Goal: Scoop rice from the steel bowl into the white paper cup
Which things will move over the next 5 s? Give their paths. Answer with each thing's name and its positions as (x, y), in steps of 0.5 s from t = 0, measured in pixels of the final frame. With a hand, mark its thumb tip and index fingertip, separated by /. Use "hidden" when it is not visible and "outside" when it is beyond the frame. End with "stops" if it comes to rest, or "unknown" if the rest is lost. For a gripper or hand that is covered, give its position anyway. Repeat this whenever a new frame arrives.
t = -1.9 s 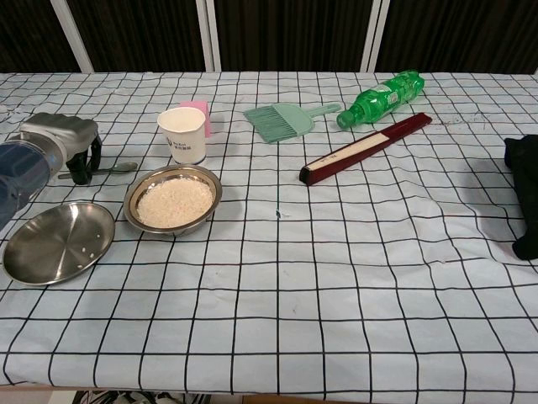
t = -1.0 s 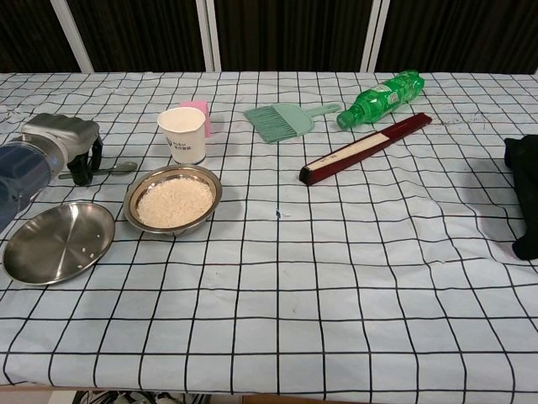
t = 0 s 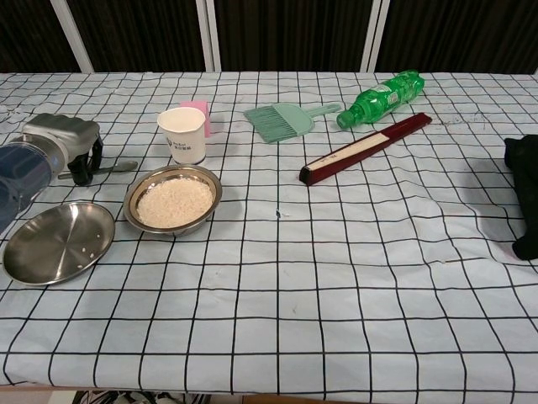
metal spoon: (101, 170) (105, 164) (111, 143) (105, 126) (124, 130) (147, 153) (145, 164) (144, 171) (160, 177) (159, 181) (158, 176)
left robot hand: (84, 181)/(94, 170) (86, 174)/(97, 163) (87, 150)/(100, 139) (80, 126)/(94, 118) (100, 125)/(115, 120) (126, 142)/(142, 140) (126, 150)/(142, 148) (126, 155)/(142, 153) (145, 165)/(161, 163) (141, 172)/(158, 168) (138, 169)/(154, 165)

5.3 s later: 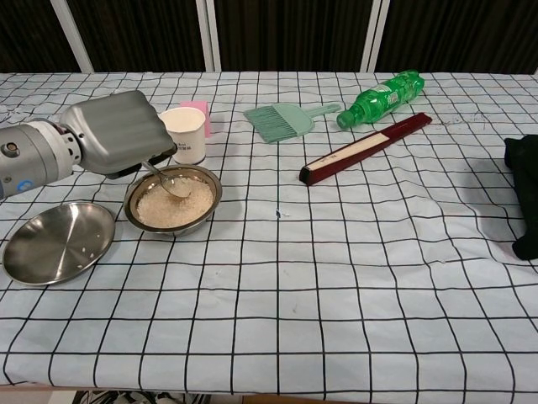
metal spoon: (157, 173) (144, 166) (131, 155) (135, 151) (143, 107) (131, 75) (144, 89) (158, 98) stops
left robot hand: (135, 167)/(151, 162) (123, 159)/(139, 155) (109, 149)/(125, 144) (113, 146)/(129, 141) (121, 103)/(136, 98) (108, 72)/(122, 66) (120, 83)/(135, 77) (137, 87)/(151, 82) (144, 87)/(158, 83) stops

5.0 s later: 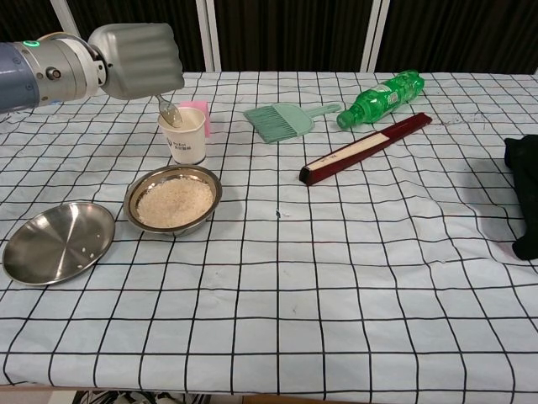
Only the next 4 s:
metal spoon: (161, 99) (168, 99) (167, 96) (149, 76) (95, 78) (46, 147) (45, 202) (55, 231) (52, 237)
left robot hand: (145, 85)/(160, 82) (156, 85)/(171, 83) (152, 83)/(168, 80) (129, 64)/(145, 60) (71, 73)/(88, 67) (23, 145)/(41, 139) (21, 201)/(39, 192) (33, 230)/(49, 219) (23, 233)/(50, 210)

